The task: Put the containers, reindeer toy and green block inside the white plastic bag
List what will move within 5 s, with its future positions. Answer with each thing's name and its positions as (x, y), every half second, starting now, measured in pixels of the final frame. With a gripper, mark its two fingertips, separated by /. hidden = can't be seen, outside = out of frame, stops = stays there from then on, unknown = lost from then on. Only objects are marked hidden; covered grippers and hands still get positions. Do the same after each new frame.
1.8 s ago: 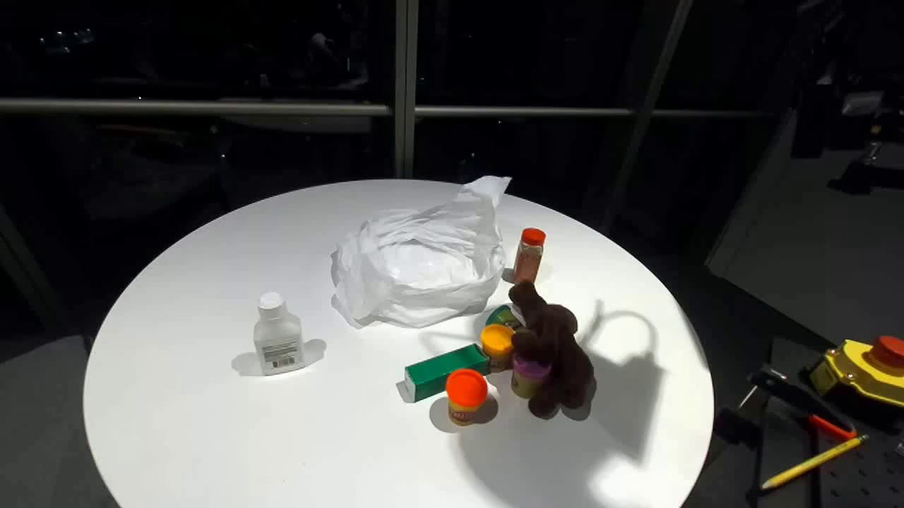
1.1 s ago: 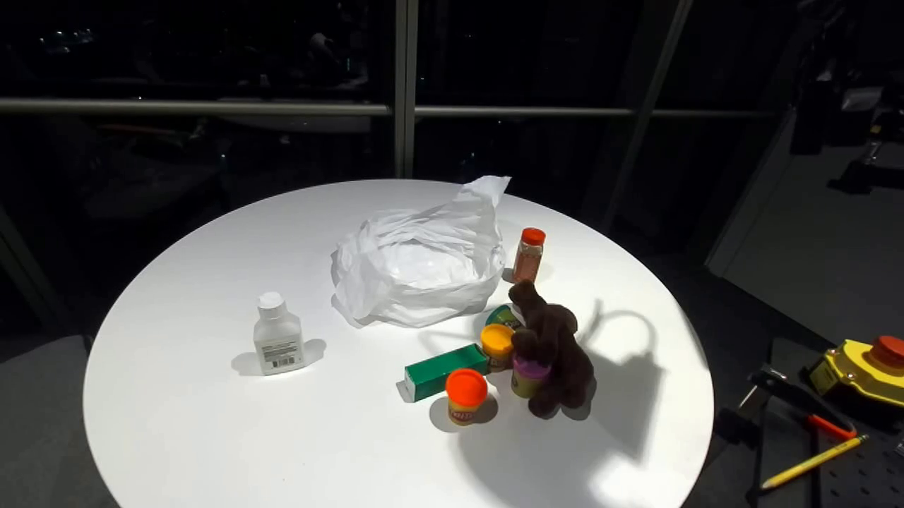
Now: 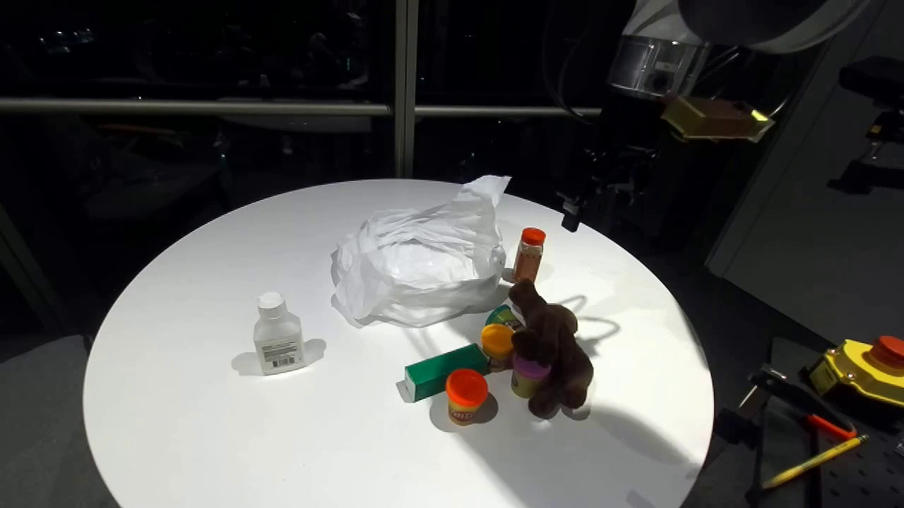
spice jar with red lid: (528, 257) (528, 257) (528, 257) (528, 257) (529, 257) (537, 249) (538, 220) (502, 188) (459, 217) (449, 225) (439, 234)
gripper: (614, 221)/(573, 229) (578, 230)/(535, 235) (566, 233)/(523, 237) (555, 238)/(513, 242) (548, 244)/(517, 246) (548, 247)/(526, 248) (558, 202)/(534, 206) (515, 162)/(489, 166) (465, 204)/(440, 210) (443, 213)/(420, 220) (441, 218)/(419, 223)

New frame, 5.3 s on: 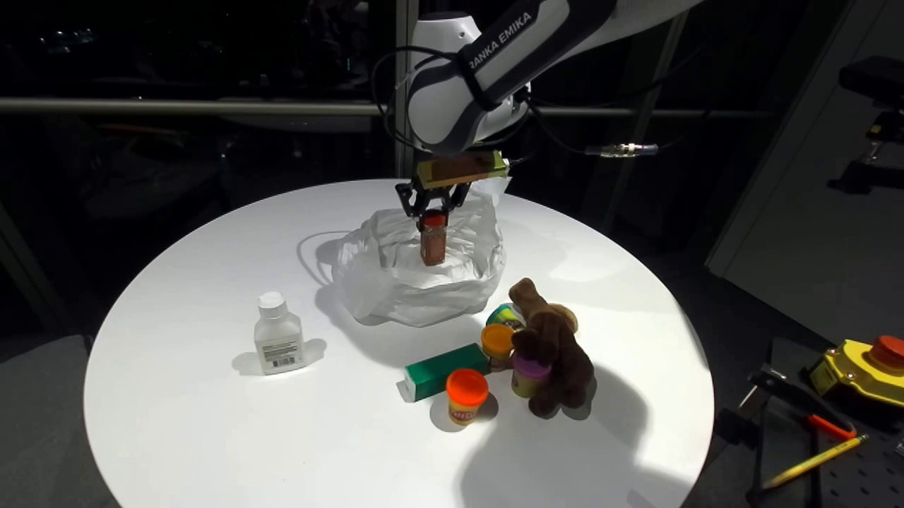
white plastic bottle: (278, 336) (278, 336) (278, 336) (278, 336) (278, 336) (278, 336) (278, 336) (278, 336) (281, 332) (284, 329) (292, 298)
gripper: (444, 224)/(422, 229) (452, 204)/(412, 210) (455, 170)/(410, 174) (472, 185)/(424, 191) (421, 244)/(367, 262) (372, 296)/(321, 337) (325, 284)/(268, 322) (310, 294)/(253, 329) (300, 293)/(243, 327) (292, 301)/(267, 316) (291, 283)/(270, 295)

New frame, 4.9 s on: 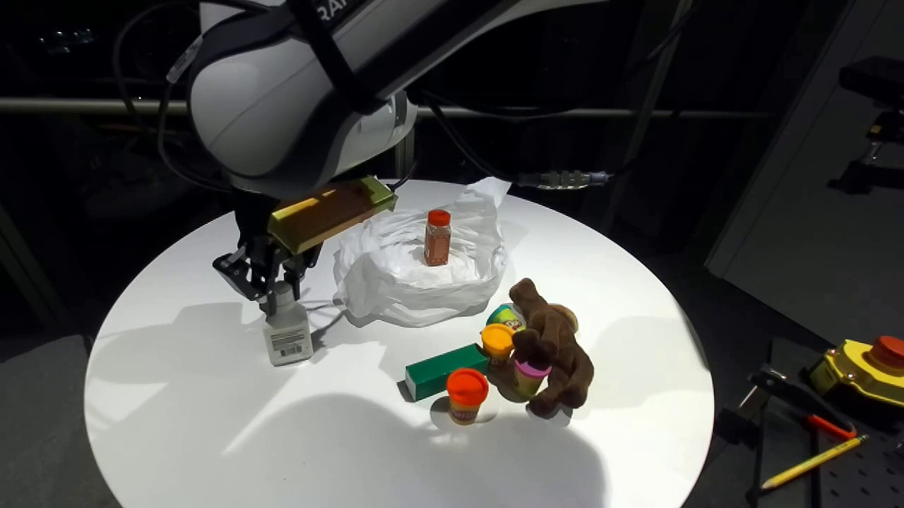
white plastic bottle: (287, 326) (313, 226) (418, 185) (447, 210) (476, 236) (475, 250) stops
gripper: (291, 296)/(271, 309) (320, 191)/(300, 199) (426, 162)/(410, 168) (475, 195)/(460, 200) (485, 218)/(470, 221) (484, 233)/(465, 236) (494, 196)/(454, 199) (521, 194)/(478, 200) (526, 265)/(492, 288) (520, 333)/(490, 371) (505, 374)/(480, 424)

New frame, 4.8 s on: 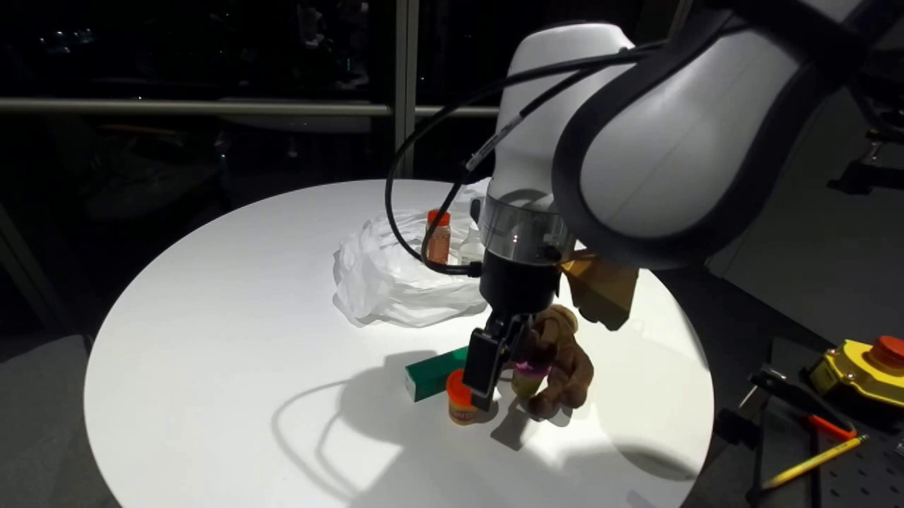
Play-Doh tub with red lid: (466, 397) (466, 397) (466, 397) (466, 397) (473, 381) (465, 295) (444, 275) (421, 260) (400, 248) (393, 253) (393, 253)
gripper: (510, 360)/(482, 405) (497, 380)/(476, 434) (486, 374)/(468, 430) (473, 382)/(459, 420) (477, 371)/(464, 397) (475, 292)/(457, 310) (438, 258)/(417, 270) (422, 248)/(401, 257) (412, 247)/(392, 254) (413, 230)/(377, 240) (419, 194)/(376, 202)

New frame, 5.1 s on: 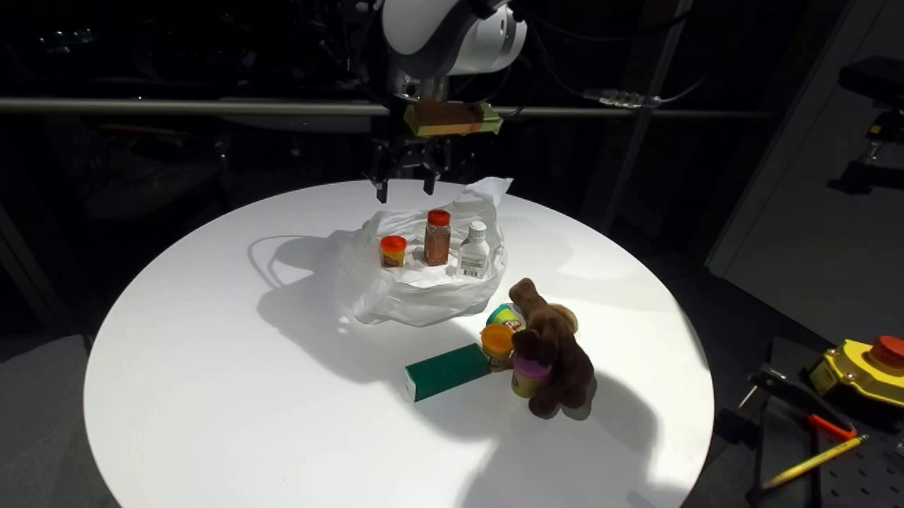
brown plush reindeer: (552, 349) (552, 349) (552, 349) (552, 350) (551, 351) (551, 353) (551, 354) (551, 354) (551, 346) (553, 309) (536, 238)
gripper: (427, 193)/(385, 201) (473, 227)/(433, 240) (522, 252)/(482, 264) (582, 287)/(541, 299) (589, 311)/(547, 322) (582, 329)/(544, 345) (566, 319)/(530, 335) (562, 317)/(527, 333) (554, 326)/(532, 337) (546, 302)/(540, 304) (539, 212)/(534, 212)

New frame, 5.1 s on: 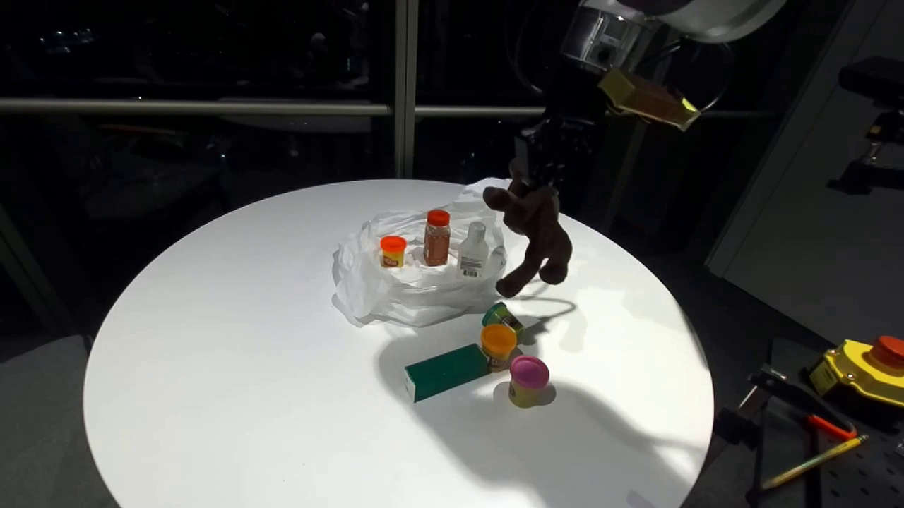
brown plush reindeer: (533, 227) (457, 194) (433, 201) (422, 215) (415, 228) (414, 238) stops
gripper: (531, 202)/(526, 202) (459, 166)/(454, 165) (430, 183)/(425, 184) (424, 197)/(419, 198) (415, 209)/(410, 210) (410, 228)/(406, 230) (420, 236)/(408, 244) (423, 214)/(390, 231) (449, 195)/(410, 209) (503, 242)/(464, 254) (551, 293)/(513, 309)

